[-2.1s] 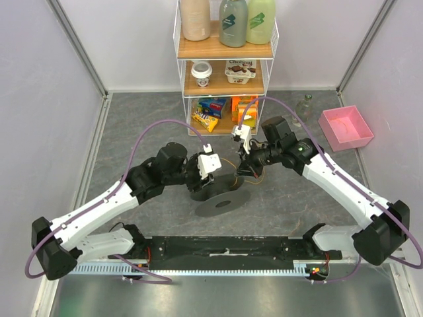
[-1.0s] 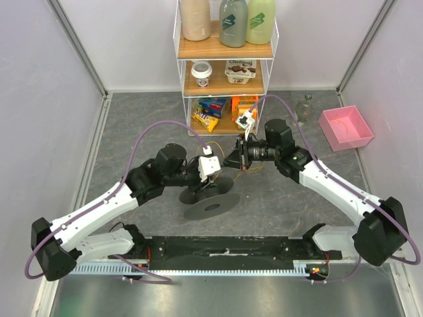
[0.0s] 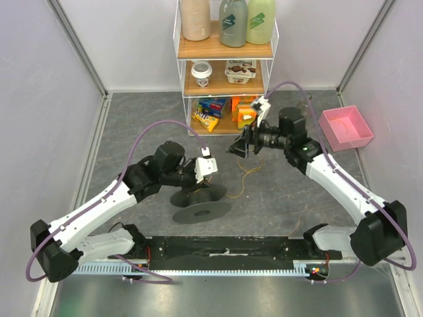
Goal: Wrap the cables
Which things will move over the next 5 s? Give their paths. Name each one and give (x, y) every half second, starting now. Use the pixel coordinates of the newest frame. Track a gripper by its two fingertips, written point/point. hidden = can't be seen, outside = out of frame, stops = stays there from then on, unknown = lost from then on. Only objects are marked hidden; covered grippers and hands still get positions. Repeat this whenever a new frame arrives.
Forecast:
dark grey spool: (200, 203) (190, 200) (190, 196) (190, 188) (190, 178) (190, 175) (192, 166) (186, 154) (180, 146) (190, 129) (195, 113)
thin yellow cable: (240, 180) (237, 180) (233, 181) (224, 177) (219, 172) (217, 168) (213, 158) (218, 153) (235, 142) (225, 147) (216, 151)
robot's left gripper: (209, 185)/(209, 185) (199, 186)/(199, 186) (197, 183)/(197, 183) (196, 175)/(196, 175) (193, 164)/(193, 164) (192, 161)/(192, 161) (189, 152)/(189, 152) (184, 139)/(184, 139) (177, 131)/(177, 131) (185, 109)/(185, 109) (191, 88)/(191, 88)
robot's right gripper: (225, 150)/(235, 141) (247, 167)/(253, 151) (238, 192)/(239, 174) (228, 194)/(231, 180) (226, 195)/(229, 183) (221, 187)/(225, 174) (209, 184)/(213, 172) (218, 171)/(218, 171) (250, 154)/(250, 154) (229, 165)/(229, 165) (213, 167)/(213, 167)

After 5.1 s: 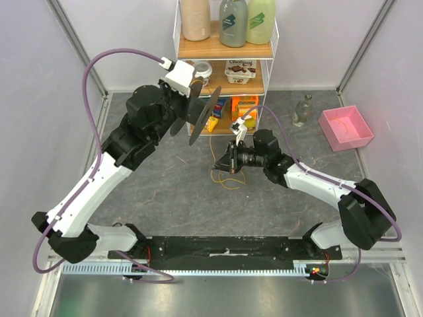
dark grey spool: (196, 111) (186, 100) (183, 122) (180, 141) (181, 152) (184, 152) (187, 154) (187, 167) (189, 174) (188, 175) (187, 178)
thin yellow cable: (214, 152) (200, 154) (187, 163) (193, 166) (205, 158) (210, 158) (214, 160) (216, 169) (217, 172) stops
robot's left gripper: (191, 87)/(191, 87) (174, 74)/(174, 74) (174, 96)/(174, 96) (175, 119)/(175, 119) (180, 135)/(180, 135) (183, 135)/(183, 135) (184, 137)/(184, 137) (188, 150)/(188, 150) (190, 157)/(190, 157) (186, 157)/(186, 157) (184, 170)/(184, 170)
robot's right gripper: (211, 167)/(211, 167) (194, 164)/(194, 164) (185, 158)/(185, 158) (192, 148)/(192, 148) (214, 142)/(214, 142) (217, 144)/(217, 144) (222, 142)/(222, 142) (220, 157)/(220, 157) (217, 169)/(217, 169) stops

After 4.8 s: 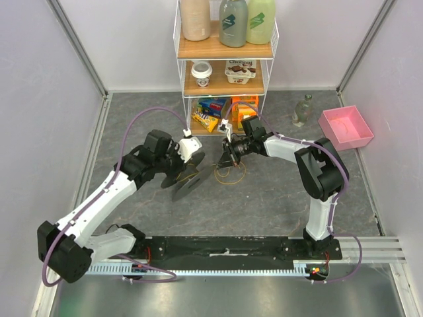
dark grey spool: (188, 176) (186, 181) (184, 171) (182, 164) (179, 163) (179, 163) (180, 163) (180, 162) (180, 162) (180, 162) (181, 146)
thin yellow cable: (215, 174) (214, 174) (213, 170) (211, 167) (208, 166) (209, 165) (211, 164) (211, 164) (211, 163) (211, 163) (213, 159)
robot's left gripper: (185, 166)/(186, 168) (183, 170)/(183, 170) (176, 158)/(176, 158) (176, 154)/(176, 154) (172, 153)/(172, 153) (172, 152)/(172, 152) (172, 152)/(172, 152) (173, 152)/(173, 152) (173, 153)/(173, 153) (172, 152)/(172, 152) (172, 147)/(172, 147)
robot's right gripper: (216, 168)/(216, 168) (216, 169)/(218, 167) (234, 157)/(241, 149) (234, 174)/(241, 166) (220, 186)/(227, 177) (224, 184)/(230, 176) (243, 170)/(252, 166) (240, 175)/(249, 171) (238, 173)/(247, 170) (236, 170)/(244, 168) (241, 168)/(241, 168)

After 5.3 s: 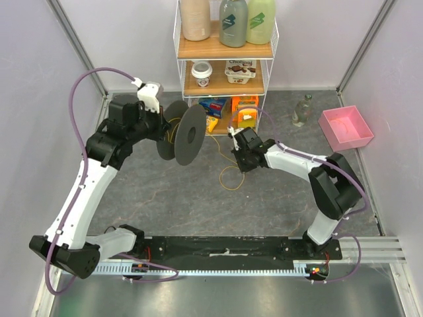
dark grey spool: (182, 132) (175, 117) (173, 125) (173, 139) (180, 160) (186, 174) (186, 168) (186, 163) (185, 172) (184, 186) (173, 204)
thin yellow cable: (214, 155) (209, 158) (198, 168) (188, 176) (193, 170) (202, 166) (198, 167) (192, 168) (186, 169) (182, 174) (184, 196)
robot's left gripper: (170, 125)/(170, 125) (159, 113)/(159, 113) (159, 122)/(159, 122) (158, 135)/(158, 135) (172, 154)/(172, 154) (177, 163)/(177, 163) (180, 147)/(180, 147) (175, 153)/(175, 153) (170, 156)/(170, 156) (176, 175)/(176, 175) (170, 192)/(170, 192)
robot's right gripper: (242, 169)/(242, 169) (232, 176)/(232, 176) (210, 182)/(210, 182) (197, 173)/(197, 173) (203, 152)/(203, 152) (221, 144)/(221, 144) (224, 159)/(224, 159) (217, 180)/(220, 174) (226, 175)/(233, 162) (229, 160)/(241, 146) (225, 170)/(235, 160)

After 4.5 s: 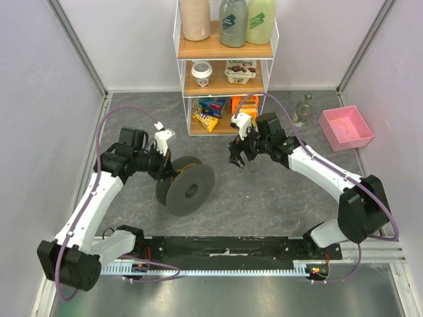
dark grey spool: (185, 186) (173, 204) (175, 198) (177, 194) (178, 194) (179, 194) (179, 193) (185, 185) (191, 176) (187, 147) (188, 151)
thin yellow cable: (182, 173) (184, 196) (186, 191) (186, 186) (185, 185) (183, 185) (183, 183) (190, 176) (198, 169) (194, 156) (186, 156)
robot's left gripper: (177, 173)/(177, 173) (170, 191)/(170, 191) (172, 185)/(172, 185) (172, 181)/(172, 181) (173, 181)/(173, 181) (174, 182)/(174, 182) (174, 181)/(174, 181) (177, 175)/(177, 175) (180, 166)/(180, 166) (172, 138)/(172, 138) (177, 145)/(177, 145)
robot's right gripper: (229, 160)/(240, 146) (225, 169)/(236, 160) (222, 193)/(231, 186) (221, 195)/(231, 191) (217, 197)/(226, 194) (217, 194)/(222, 192) (223, 191)/(223, 191) (233, 181)/(233, 181) (239, 178)/(239, 178) (232, 178)/(232, 178) (215, 172)/(215, 172)

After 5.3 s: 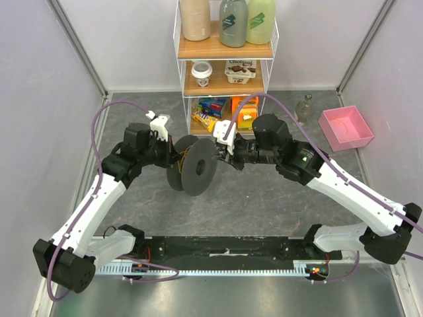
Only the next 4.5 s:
dark grey spool: (192, 165) (190, 163) (197, 156) (200, 159) (201, 161) stops
thin yellow cable: (186, 158) (186, 156) (196, 147) (195, 149) stops
robot's left gripper: (181, 156)/(181, 156) (178, 156)/(178, 156) (184, 142)/(184, 142) (186, 146)/(186, 146) stops
robot's right gripper: (212, 156)/(212, 156) (240, 155)/(249, 140) (240, 166)/(249, 146) (237, 177)/(240, 154) (233, 180)/(237, 161) (230, 176)/(233, 164) (231, 172)/(231, 172) (230, 177)/(232, 164) (232, 173)/(234, 163) (231, 172)/(232, 163)

